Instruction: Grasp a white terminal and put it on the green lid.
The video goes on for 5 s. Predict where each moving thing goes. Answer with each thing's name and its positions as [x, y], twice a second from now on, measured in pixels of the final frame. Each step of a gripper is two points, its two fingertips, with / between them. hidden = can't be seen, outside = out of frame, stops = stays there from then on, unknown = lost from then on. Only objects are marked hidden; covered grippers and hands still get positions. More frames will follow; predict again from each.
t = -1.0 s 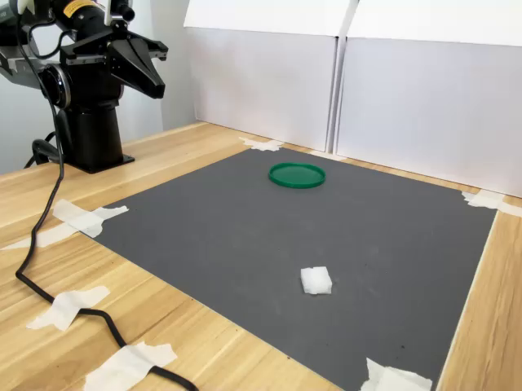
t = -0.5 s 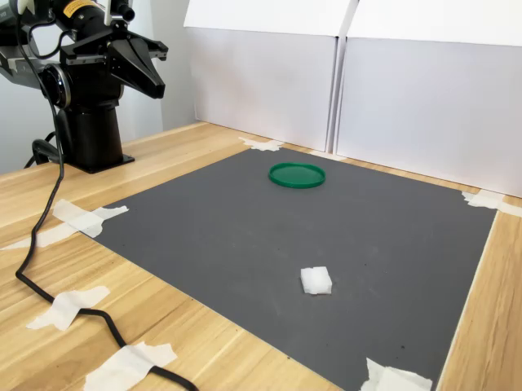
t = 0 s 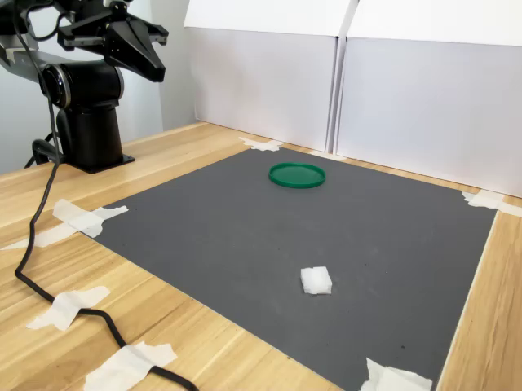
white terminal block: [316, 280] [316, 280] [316, 280] [316, 280] [316, 280] [316, 280] [316, 280] [316, 280] [316, 280] hidden [314, 252]
gripper: [160, 74]/[160, 74] [178, 7]/[178, 7] [185, 48]/[185, 48] [236, 56]/[230, 53] [274, 38]/[249, 38] [285, 102]/[274, 118] [307, 183]/[312, 214] [311, 227]/[314, 270] [307, 247]/[309, 294] [309, 262]/[310, 309] [307, 264]/[306, 287]

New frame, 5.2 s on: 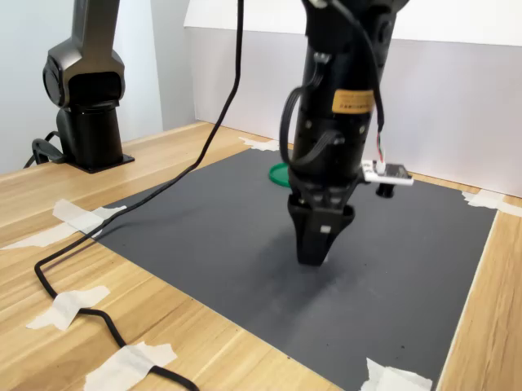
white terminal block: [314, 252] hidden [308, 106] [301, 120] [294, 138] [292, 155] [293, 170] stops
gripper: [311, 233]/[312, 253] [320, 131]/[324, 141] [302, 113]/[311, 119] [306, 109]/[316, 115] [292, 137]/[301, 144] [287, 144]/[299, 154] [287, 121]/[303, 131] [252, 28]/[252, 28] [157, 63]/[157, 63] [157, 63]/[157, 63] [156, 95]/[156, 95]

